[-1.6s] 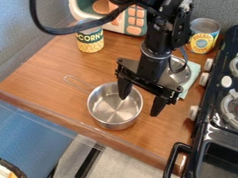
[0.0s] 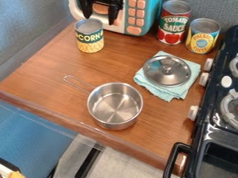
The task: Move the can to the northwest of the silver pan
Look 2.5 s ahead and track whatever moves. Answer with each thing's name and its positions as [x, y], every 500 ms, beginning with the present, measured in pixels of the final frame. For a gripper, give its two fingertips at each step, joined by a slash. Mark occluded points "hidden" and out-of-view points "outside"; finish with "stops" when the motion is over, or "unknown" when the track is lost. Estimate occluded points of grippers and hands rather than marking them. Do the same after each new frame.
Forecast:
yellow and green corn can: [90, 35] [90, 35] [90, 35] [89, 37] [86, 47] [86, 58]
black robot gripper: [87, 18]/[111, 25] [83, 17]/[105, 23] [83, 17]/[104, 21] [83, 20]/[104, 25] [81, 42]/[103, 47] [81, 46]/[103, 51]

